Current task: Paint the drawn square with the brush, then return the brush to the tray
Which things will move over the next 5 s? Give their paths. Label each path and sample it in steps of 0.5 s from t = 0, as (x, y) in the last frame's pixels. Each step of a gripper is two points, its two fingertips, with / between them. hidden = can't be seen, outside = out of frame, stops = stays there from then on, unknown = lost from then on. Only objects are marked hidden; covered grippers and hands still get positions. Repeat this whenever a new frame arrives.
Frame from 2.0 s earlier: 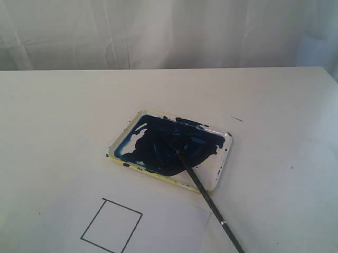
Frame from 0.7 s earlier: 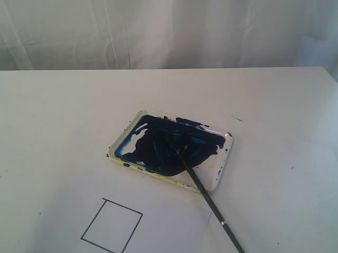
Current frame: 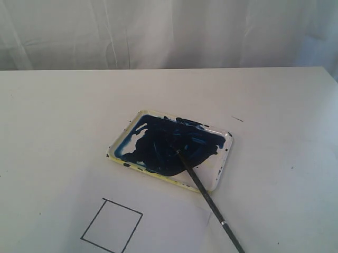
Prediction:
robot's left gripper: outside outside outside (24, 140)/(43, 141) (61, 158)/(76, 164) (80, 172)/(87, 188) (80, 181)/(83, 198) (80, 187)/(84, 203) stops
robot's right gripper: outside outside (325, 68)/outside (277, 101)/(303, 95) (236, 137)/(256, 126) (229, 144)/(247, 130) (228, 145)/(246, 131) (228, 144)/(245, 131) (224, 151)/(242, 139) (217, 177)/(232, 170) (217, 176)/(236, 173)

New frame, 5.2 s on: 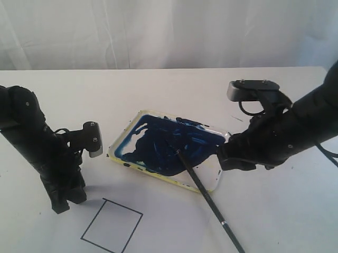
long black paintbrush: (207, 198) (207, 198) (207, 198) (207, 198) (207, 198) (207, 198) (207, 197) (208, 194) (211, 181) (220, 168) (213, 175)
robot's right gripper: (221, 164)/(240, 161) (216, 162)/(236, 155) (212, 183)/(231, 173) (202, 203)/(220, 191) (203, 209)/(222, 198) (205, 212)/(222, 203) (208, 212)/(220, 205) (211, 210)/(217, 207) (208, 205)/(213, 201) (225, 168)/(229, 163) (222, 189)/(224, 182)

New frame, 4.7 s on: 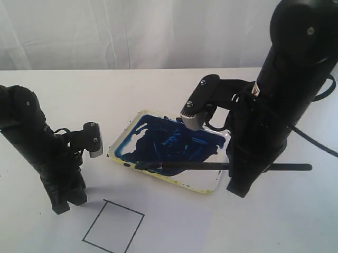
long black paintbrush: (223, 166) (207, 181) (190, 196) (183, 200) (184, 198) (183, 200) (183, 201) (184, 200) (184, 199) (191, 202) (200, 206)
robot's right gripper: (234, 176)/(236, 170) (215, 194)/(217, 187) (201, 204)/(203, 196) (200, 199)/(201, 191) (198, 204)/(200, 196) (199, 207)/(200, 199) (203, 211)/(204, 203) (199, 208)/(201, 200) (198, 207)/(200, 199) (207, 214)/(209, 206) (222, 220)/(224, 211)

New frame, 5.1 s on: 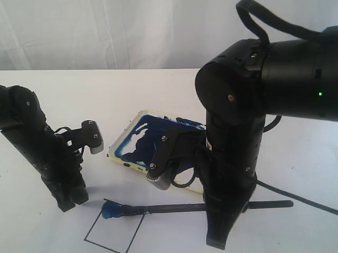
long black paintbrush: (202, 207) (203, 207) (204, 206) (206, 206) (213, 210) (220, 211) (224, 213) (226, 211) (197, 213) (187, 210) (185, 218)
robot's right gripper: (225, 218)/(226, 210) (219, 213)/(220, 205) (223, 216)/(225, 207) (226, 217)/(227, 209) (233, 221)/(234, 213) (242, 222)/(242, 213) (246, 225)/(246, 217) (247, 216)/(248, 207) (212, 223)/(213, 215) (205, 220)/(206, 212) (205, 231)/(206, 222)

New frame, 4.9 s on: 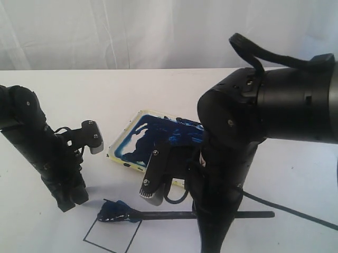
long black paintbrush: (186, 215) (181, 229) (184, 216) (185, 214) (184, 220) (180, 224) (176, 228) (176, 231) (176, 235) (176, 238) (186, 238)
white paper with drawn square: (134, 225) (125, 231) (131, 226) (134, 225) (133, 225) (131, 227) (129, 228) (129, 229) (129, 229) (128, 229) (132, 225)
robot's right gripper: (207, 226)/(207, 218) (205, 240)/(205, 231) (208, 223)/(209, 214) (207, 224)/(208, 215) (204, 231)/(204, 222) (205, 237)/(205, 228) (200, 236)/(200, 228) (196, 242)/(196, 233) (192, 241)/(192, 232) (201, 248)/(202, 239) (217, 251)/(218, 242)

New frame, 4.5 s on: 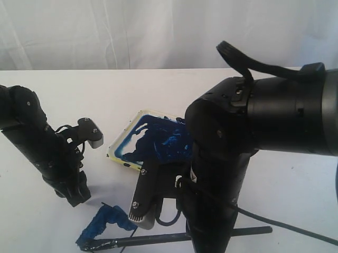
long black paintbrush: (176, 238) (186, 238) (196, 238) (206, 237) (215, 234) (224, 230) (230, 229) (227, 234) (224, 237) (227, 233) (225, 224)
white paper with drawn square: (128, 229) (132, 225) (136, 221) (140, 217) (141, 215) (142, 213) (143, 211) (143, 212) (142, 212) (143, 210) (144, 209)
robot's right gripper: (201, 248)/(202, 239) (217, 251)/(218, 242) outside/(229, 248) (236, 250)/(236, 241) (238, 243)/(239, 234) (254, 246)/(254, 237) (256, 237)/(256, 227) (255, 247)/(255, 237) (248, 248)/(248, 239) (255, 246)/(255, 236) (255, 238)/(255, 229)

